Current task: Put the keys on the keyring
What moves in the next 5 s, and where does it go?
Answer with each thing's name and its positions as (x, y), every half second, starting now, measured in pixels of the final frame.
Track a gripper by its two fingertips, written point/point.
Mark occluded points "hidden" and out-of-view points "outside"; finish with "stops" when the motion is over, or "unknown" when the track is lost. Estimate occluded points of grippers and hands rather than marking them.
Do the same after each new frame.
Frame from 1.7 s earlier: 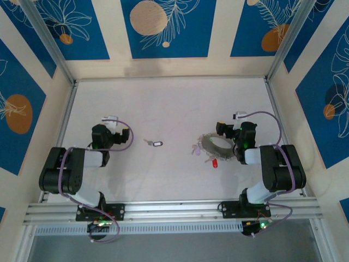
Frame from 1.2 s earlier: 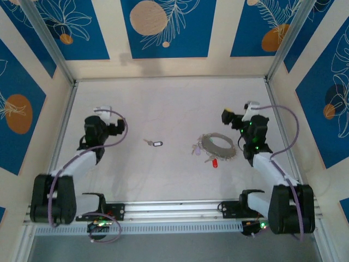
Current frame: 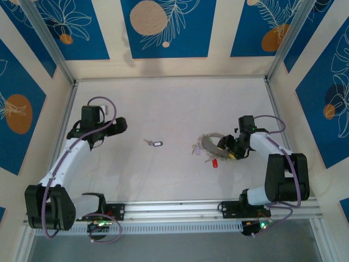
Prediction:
large metal keyring with tagged keys: (216, 147) (216, 147) (216, 147) (215, 146) (211, 144) (209, 144) (209, 144) (209, 144) (209, 144) (211, 144) (213, 144)
robot's left gripper: (106, 129)/(124, 124) (108, 129)/(126, 125) (110, 131)/(128, 127) (112, 132)/(129, 128) (113, 133)/(131, 129) (115, 134)/(133, 131) stops
robot's right gripper: (219, 148)/(229, 154) (222, 152)/(228, 154) (225, 158)/(226, 159) (221, 155)/(222, 155) (208, 153)/(215, 155) (226, 148)/(233, 152) (215, 152)/(220, 155) (215, 152)/(219, 155) (204, 150)/(215, 151) (220, 154)/(228, 155) (221, 153)/(227, 153)

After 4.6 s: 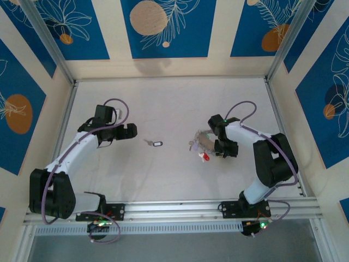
robot's right gripper: (223, 155)/(231, 155) (220, 153)/(224, 154) (219, 157)/(227, 157) (229, 150)/(237, 150) (214, 148)/(220, 149) (217, 152)/(221, 152) (222, 150)/(226, 151) (216, 148)/(221, 149) (217, 150)/(222, 151) (217, 149)/(220, 150) (217, 147)/(217, 147)

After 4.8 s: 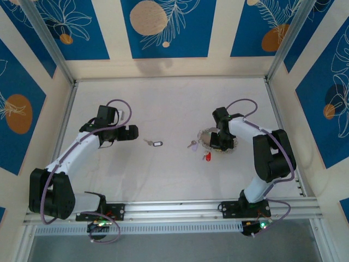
large metal keyring with tagged keys: (216, 141) (214, 140) (209, 143) (200, 146) (190, 148) (181, 147) (176, 151) (175, 152) (173, 152) stops
robot's left gripper: (117, 134)/(135, 133) (138, 132)/(153, 134) (147, 126)/(159, 138) (147, 121)/(158, 137) (153, 124)/(158, 138) (168, 138)/(169, 148) (175, 147)/(175, 153) (176, 149)/(176, 152) (173, 148)/(173, 148) (170, 147)/(170, 147) (170, 146)/(170, 146)
robot's right gripper: (218, 148)/(218, 148) (214, 144)/(215, 144) (209, 141)/(209, 141) (211, 134)/(211, 134) (197, 140)/(197, 140) (186, 144)/(186, 144) (179, 149)/(179, 148) (177, 150)/(177, 150) (179, 152)/(180, 147) (180, 155)/(180, 149) (178, 157)/(179, 147)

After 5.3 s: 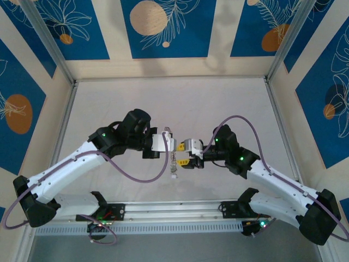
robot's right gripper: (176, 161)/(176, 150) (177, 160)/(177, 152) (179, 160)/(179, 147) (179, 164)/(178, 158) (177, 162)/(177, 150) (175, 163)/(175, 156) (175, 163)/(174, 152) (175, 159)/(174, 153) (175, 163)/(175, 154) (174, 157)/(175, 147) (175, 156)/(176, 147)

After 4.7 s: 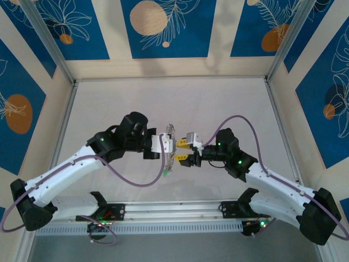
large metal keyring with tagged keys: (170, 148) (170, 150) (171, 149) (172, 150) (172, 150) (172, 150) (172, 151) (173, 151) (174, 153) (177, 153) (176, 156)
robot's left gripper: (171, 145)/(171, 145) (171, 146)/(171, 146) (171, 146)/(171, 146) (172, 145)/(172, 145) (172, 146)/(172, 146) (173, 146)/(173, 146) (173, 147)/(173, 147) (173, 147)/(173, 147) (173, 148)/(173, 148) (168, 147)/(168, 153) (170, 148)/(171, 154)
robot's right gripper: (174, 156)/(176, 145) (174, 158)/(175, 151) (174, 159)/(174, 154) (177, 159)/(177, 150) (176, 154)/(177, 145) (174, 152)/(175, 146) (176, 153)/(177, 146) (175, 150)/(176, 145) (174, 150)/(175, 147) (177, 149)/(177, 149) (176, 151)/(176, 151)

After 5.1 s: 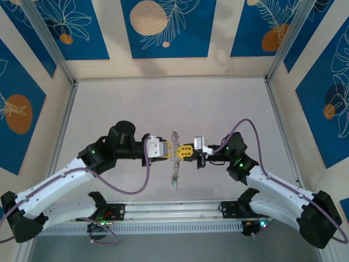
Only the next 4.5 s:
robot's left gripper: (171, 148)/(172, 153) (174, 152)/(174, 156) (173, 155)/(173, 157) (172, 154)/(172, 154) (172, 150)/(172, 150) (169, 153)/(169, 159) (172, 151)/(172, 157) (175, 154)/(175, 157) (176, 154)/(176, 154) (174, 151)/(174, 151)

